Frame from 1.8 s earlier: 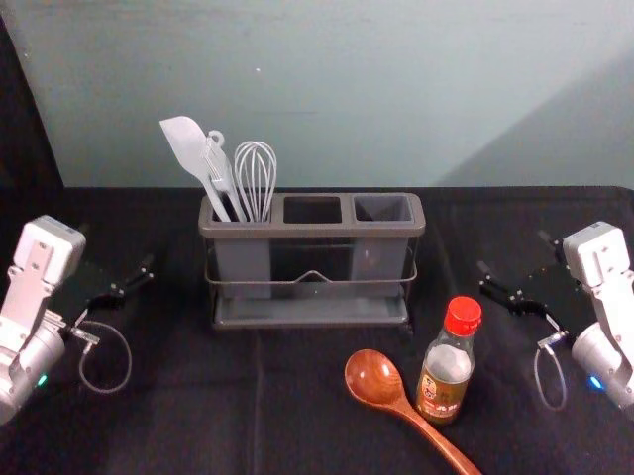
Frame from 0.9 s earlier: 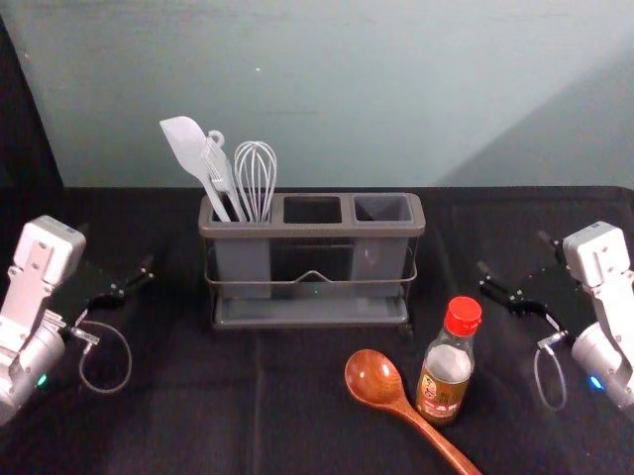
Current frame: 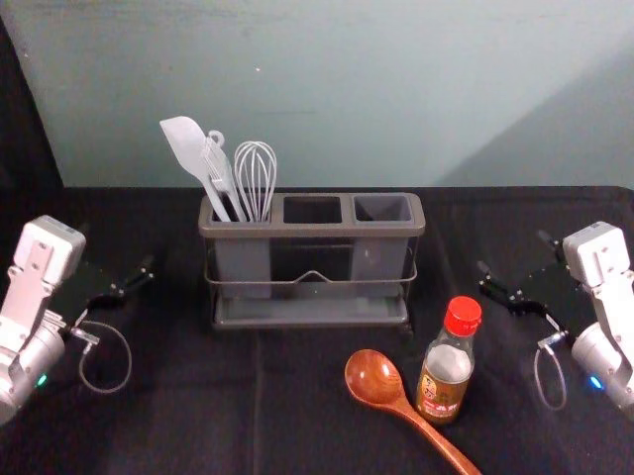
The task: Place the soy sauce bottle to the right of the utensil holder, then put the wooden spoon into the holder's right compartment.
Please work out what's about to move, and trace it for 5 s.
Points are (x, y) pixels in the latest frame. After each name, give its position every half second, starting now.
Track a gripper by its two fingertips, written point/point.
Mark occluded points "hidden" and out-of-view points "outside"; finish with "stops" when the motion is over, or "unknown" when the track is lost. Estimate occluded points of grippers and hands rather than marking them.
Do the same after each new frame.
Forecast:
soy sauce bottle with red cap: (448, 363) (448, 363) (448, 363) (448, 363) (448, 363) (448, 363) (448, 363) (447, 364) (447, 364) (463, 349) (478, 327)
robot's right gripper: (481, 266)/(537, 235) (481, 266)/(537, 235) (496, 295)/(556, 259) (520, 334)/(585, 295) (469, 363)/(526, 317) (435, 327)/(490, 286) (421, 327)/(475, 286) (419, 332)/(470, 292) (434, 323)/(462, 301) (447, 315)/(469, 298) (480, 281)/(503, 266)

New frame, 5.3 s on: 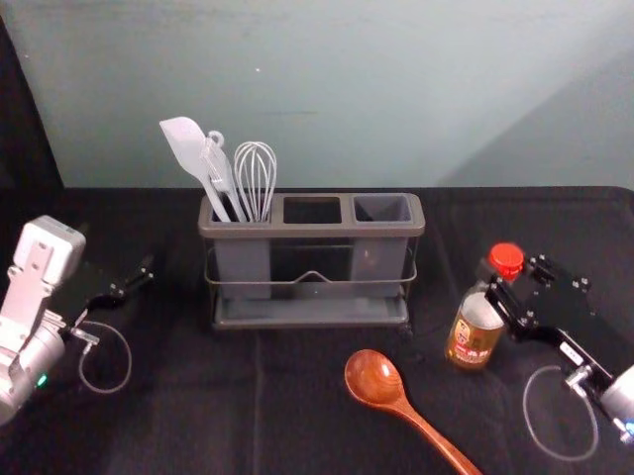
soy sauce bottle with red cap: (482, 309) (475, 284) (464, 272) (455, 264) (446, 256) stops
robot's right gripper: (482, 264)/(504, 251) (475, 238)/(496, 226) (463, 226)/(483, 216) (453, 217)/(472, 207) (444, 210)/(464, 201) (441, 205)/(466, 194) (437, 208)/(488, 182) (413, 262)/(469, 225) (352, 339)/(404, 294) (349, 345)/(401, 300) (349, 346)/(401, 301)

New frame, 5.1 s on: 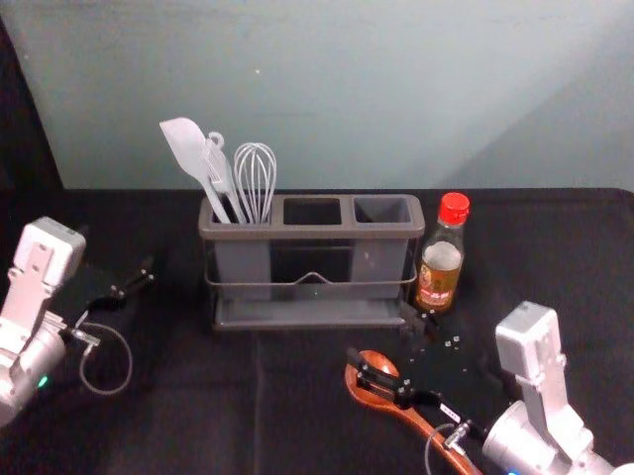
robot's right gripper: (349, 352)/(400, 308) (346, 386)/(396, 346) (355, 400)/(409, 361) (353, 401)/(405, 365) (351, 397)/(401, 361) (346, 397)/(395, 360) (343, 395)/(391, 357) (338, 393)/(386, 356) (338, 395)/(387, 357) (340, 395)/(388, 358) (343, 391)/(384, 360)

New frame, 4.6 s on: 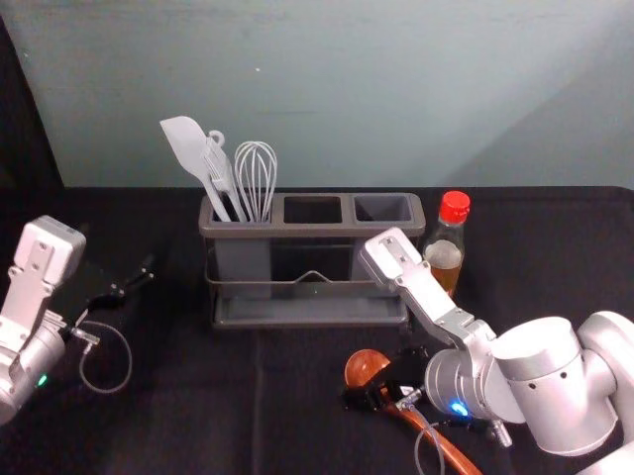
wooden spoon: (404, 409) (402, 400) (400, 391) (416, 372) (432, 352) (434, 348) (430, 341) (420, 298) (420, 230) (424, 162) (409, 120)
robot's right gripper: (342, 393)/(386, 359) (342, 388)/(384, 357) (335, 370)/(379, 333) (338, 333)/(389, 283) (374, 323)/(430, 271) (375, 323)/(432, 272) (374, 322)/(431, 270) (365, 280)/(423, 228) (365, 208)/(426, 156) (380, 135)/(440, 88) (365, 79)/(423, 35)

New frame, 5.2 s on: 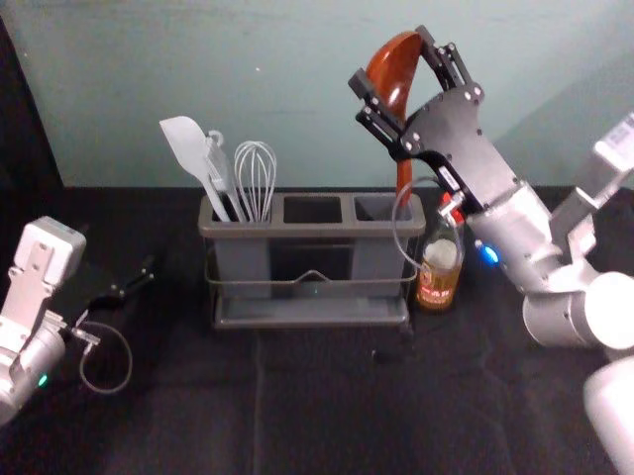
wooden spoon: (398, 109) (378, 122) (370, 155) (372, 178) (377, 187) (382, 196) (381, 196) (375, 211) (369, 215) stops
robot's right gripper: (355, 71)/(411, 31) (342, 72)/(394, 39) (341, 116)/(390, 88) (348, 150)/(395, 124) (356, 157)/(403, 134) (357, 154)/(404, 131) (355, 154)/(403, 130) (352, 154)/(405, 127) (358, 135)/(419, 103) (384, 116)/(456, 79) (457, 113)/(533, 82)

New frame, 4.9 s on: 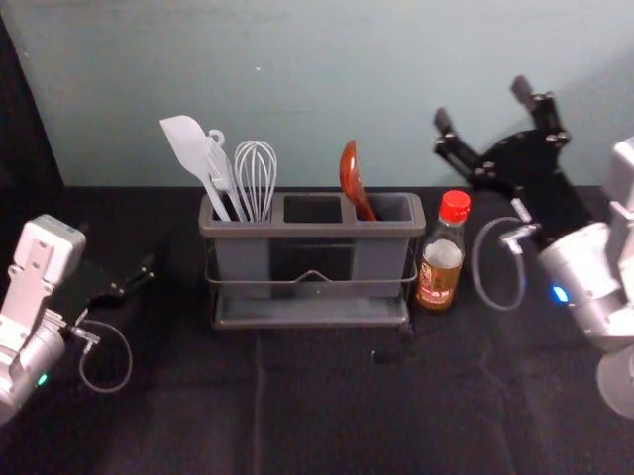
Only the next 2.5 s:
robot's right gripper: (439, 113)/(514, 81) (519, 142)/(593, 121) (501, 213)/(562, 197) (493, 222)/(552, 205) stops

